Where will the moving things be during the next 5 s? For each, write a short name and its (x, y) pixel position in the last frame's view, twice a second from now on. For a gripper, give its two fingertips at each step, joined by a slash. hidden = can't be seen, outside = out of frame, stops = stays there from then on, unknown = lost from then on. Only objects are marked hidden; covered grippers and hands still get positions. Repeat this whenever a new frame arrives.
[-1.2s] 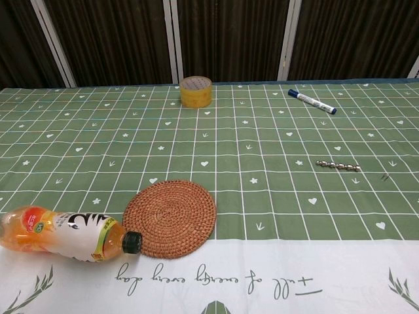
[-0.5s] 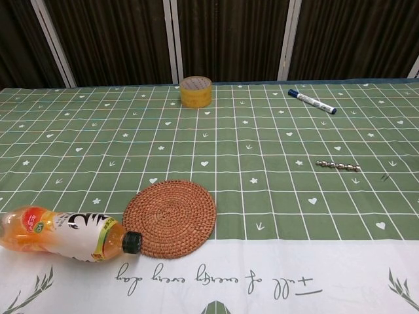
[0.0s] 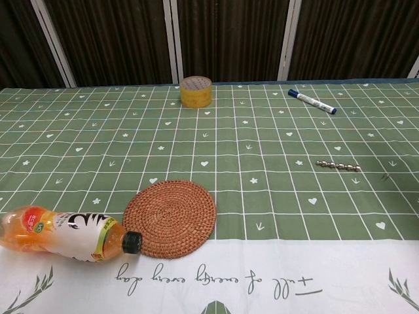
silver magnetic bead chain: (338, 166) (338, 166) (338, 166) (338, 166) (338, 166) (333, 161) (326, 144) (336, 127) (365, 129) (382, 138) (387, 151)
robot gripper: outside (345, 122)/(345, 138) (320, 141)/(317, 152) (316, 153)/(312, 162) (318, 160)/(314, 166) (316, 154)/(312, 159) (316, 134)/(312, 138) (332, 113)/(329, 117) (363, 115)/(361, 119) (380, 123)/(377, 127) (386, 135)/(384, 139)

